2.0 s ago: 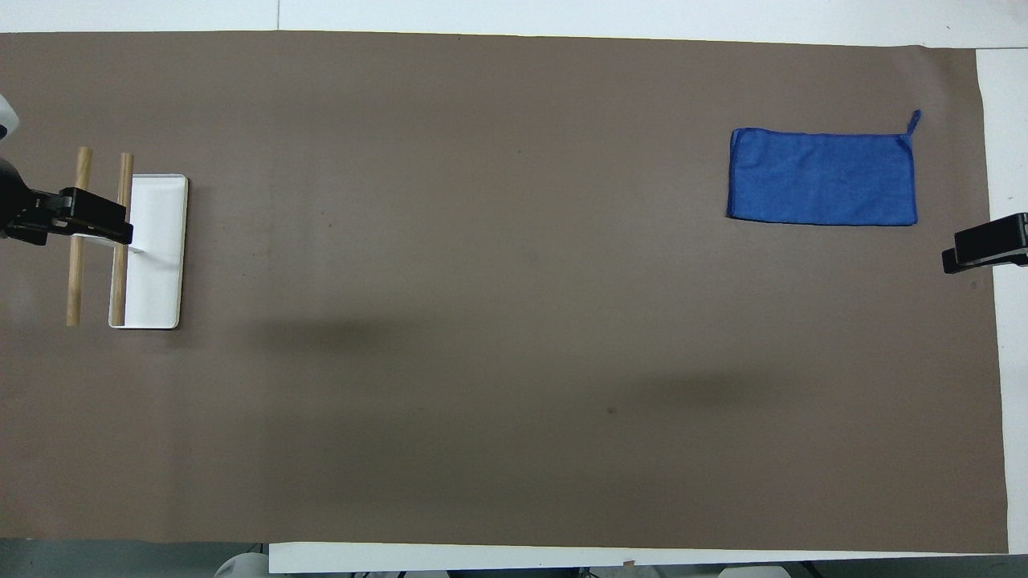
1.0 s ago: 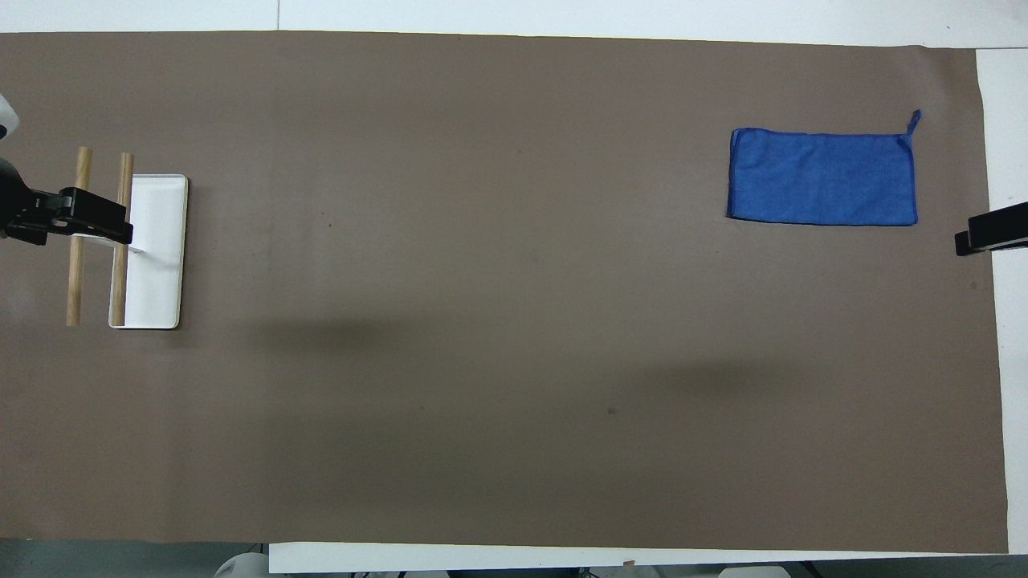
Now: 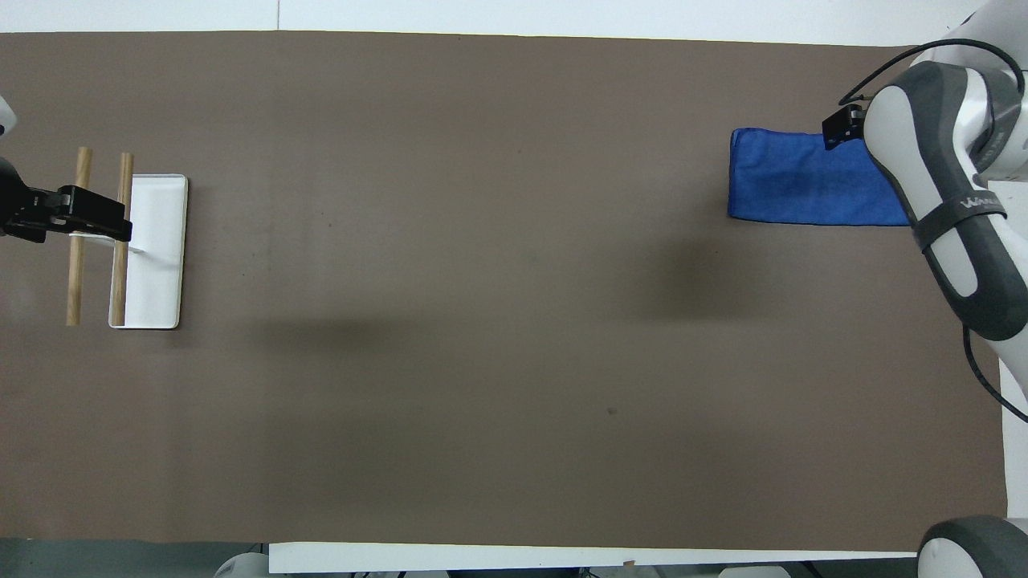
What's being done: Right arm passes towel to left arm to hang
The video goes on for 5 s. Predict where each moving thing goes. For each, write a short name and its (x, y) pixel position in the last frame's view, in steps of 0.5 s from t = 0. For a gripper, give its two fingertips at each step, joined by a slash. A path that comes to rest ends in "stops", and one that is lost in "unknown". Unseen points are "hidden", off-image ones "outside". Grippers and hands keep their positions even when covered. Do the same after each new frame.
blue towel: (822, 177) (822, 177) (822, 177) (820, 176) (806, 178) (783, 185) (716, 182) (588, 184) (454, 193) (387, 205) (367, 213)
robot's left gripper: (120, 232)/(40, 234) (121, 233)/(41, 235) (122, 234)/(42, 236) (123, 234)/(43, 236) (123, 234)/(43, 236) (123, 234)/(43, 236) (123, 234)/(43, 236) (159, 226)/(81, 247) (250, 214)/(199, 273) (312, 176)/(300, 254) (315, 154)/(315, 232)
robot's right gripper: (892, 138)/(830, 142) (859, 150)/(802, 151) (841, 164)/(790, 165) (837, 168)/(791, 168) (817, 167)/(812, 167) (812, 172)/(810, 172) (741, 159)/(738, 159) (609, 156)/(608, 154) (469, 163)/(468, 160) (402, 183)/(402, 180) (387, 192)/(387, 189)

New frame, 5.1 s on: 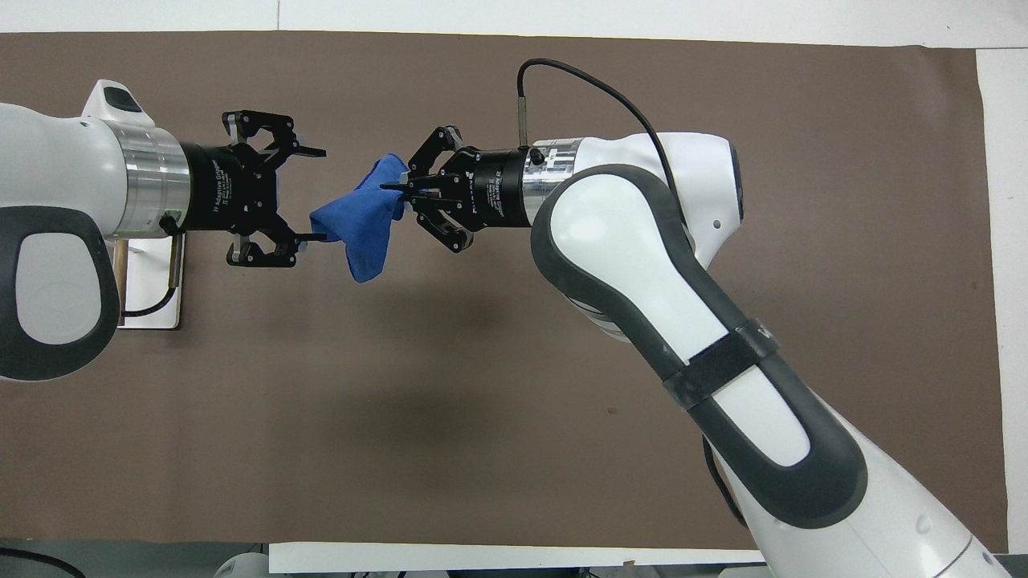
blue towel: (363, 215) (363, 215) (363, 212) (365, 202) (366, 202) (375, 205) (343, 206) (274, 212) (174, 228) (135, 224) (86, 214)
robot's left gripper: (315, 155)/(316, 231) (332, 169)/(333, 236) (352, 165)/(357, 216) (356, 178)/(357, 190) (357, 179)/(357, 187) (354, 179)/(354, 183) (328, 172)/(328, 176) (243, 192)/(243, 197) (149, 206)/(149, 209) (91, 193)/(92, 195) (31, 187)/(33, 190)
robot's right gripper: (387, 192)/(387, 188) (387, 192)/(387, 188) (387, 192)/(387, 188) (387, 192)/(387, 188) (388, 196)/(386, 183) (404, 206)/(392, 165) (558, 183)/(506, 143) (806, 158)/(738, 146) (1002, 167)/(914, 156) outside/(996, 222) outside/(970, 244)

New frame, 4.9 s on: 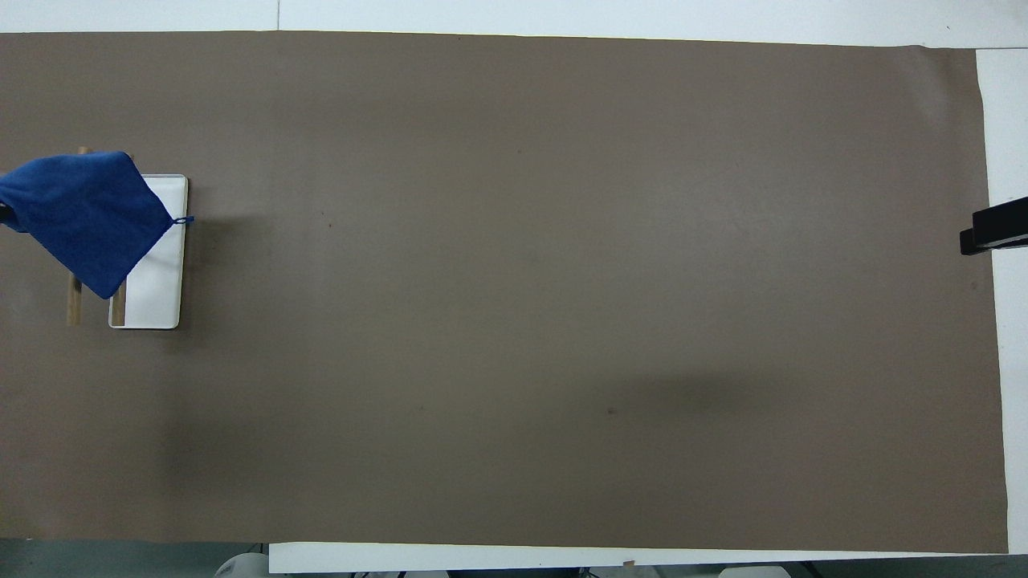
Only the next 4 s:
blue towel: (88, 215) (75, 210) (82, 217) (89, 221) (100, 222) (109, 223) stops
robot's left gripper: (36, 190)/(38, 192) outside/(0, 179) (3, 196)/(4, 198) (6, 205)/(9, 216) outside/(3, 246) (12, 171)/outside (93, 165)/(28, 208) (126, 178)/(41, 192) (126, 176)/(42, 190)
robot's right gripper: outside/(972, 242) outside/(969, 247) outside/(966, 248) outside/(965, 249) outside/(954, 249) outside/(952, 250) outside/(949, 254) outside/(952, 263) outside/(952, 263)

